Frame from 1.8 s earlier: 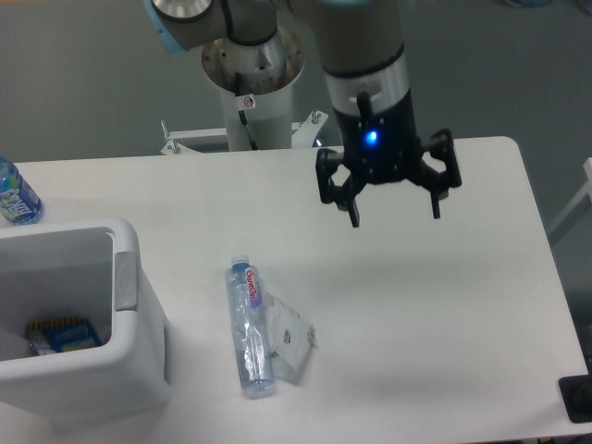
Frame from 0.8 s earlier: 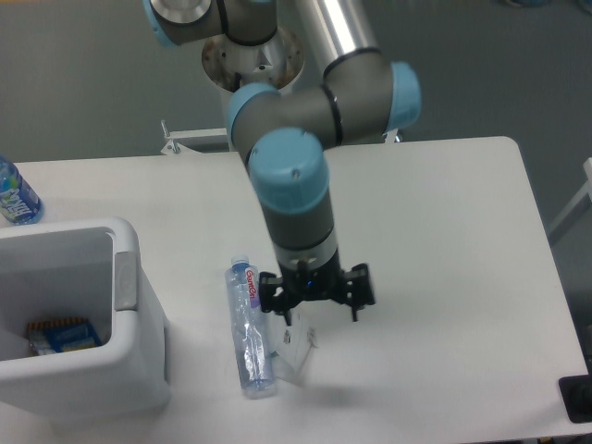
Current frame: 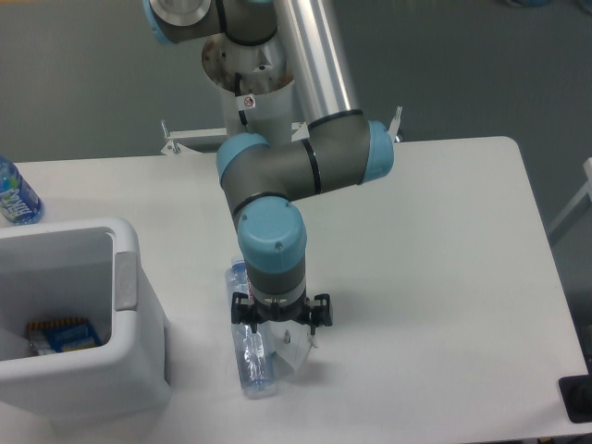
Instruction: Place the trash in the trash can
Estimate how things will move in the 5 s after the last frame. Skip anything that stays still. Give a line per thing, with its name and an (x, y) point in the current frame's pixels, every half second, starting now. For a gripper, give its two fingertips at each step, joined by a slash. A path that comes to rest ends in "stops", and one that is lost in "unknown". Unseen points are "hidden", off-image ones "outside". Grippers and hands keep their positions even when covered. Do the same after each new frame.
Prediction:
white plastic wrapper: (290, 337) (293, 339) (297, 341) (300, 341) (304, 341) (219, 325) (109, 305) (35, 291) hidden hidden hidden
gripper: (311, 328)/(257, 327) (311, 342)/(275, 343) (294, 343)/(294, 343) (305, 337)/(305, 337) (329, 322)/(329, 322) (251, 305)/(251, 305) (135, 280)/(135, 280) (35, 268)/(31, 267) (79, 270)/outside (226, 311)/(146, 309) (318, 321)/(244, 328)

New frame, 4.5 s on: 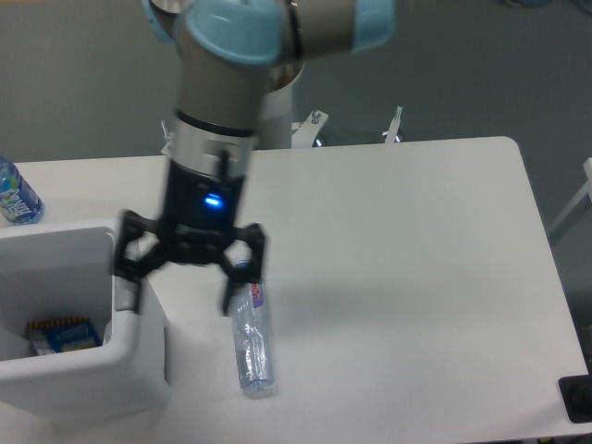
gripper: (226, 311)/(146, 309) (318, 321)/(244, 328) (346, 328)/(279, 344) (318, 354)/(258, 361) (294, 361)/(239, 364) (279, 369)/(225, 371) (278, 369)/(227, 371) (284, 372)/(233, 375) (280, 373)/(239, 375) (280, 372)/(244, 374) (279, 372)/(245, 374)

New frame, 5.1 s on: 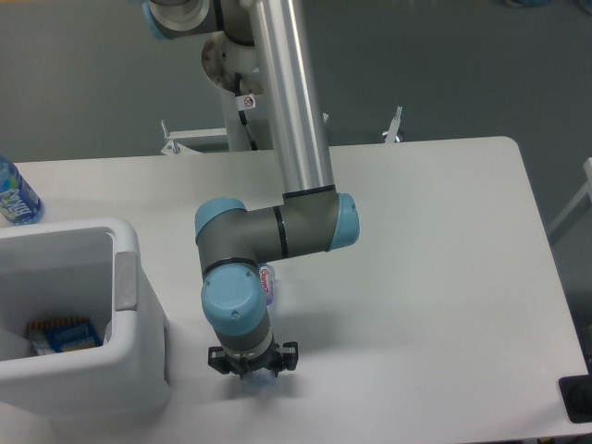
clear plastic bottle with red label: (260, 323) (264, 321) (284, 330) (311, 320) (263, 302) (179, 293) (95, 285) (64, 304) (48, 330) (50, 343) (52, 345)
gripper: (278, 373)/(246, 374) (276, 372)/(249, 374) (307, 390)/(272, 395) (369, 357)/(325, 369) (299, 334)/(251, 346) (188, 324)/(130, 327) (111, 319)/(49, 318) (75, 360)/(9, 357) (85, 366)/outside (158, 332)/(66, 338) (300, 273)/(228, 296)

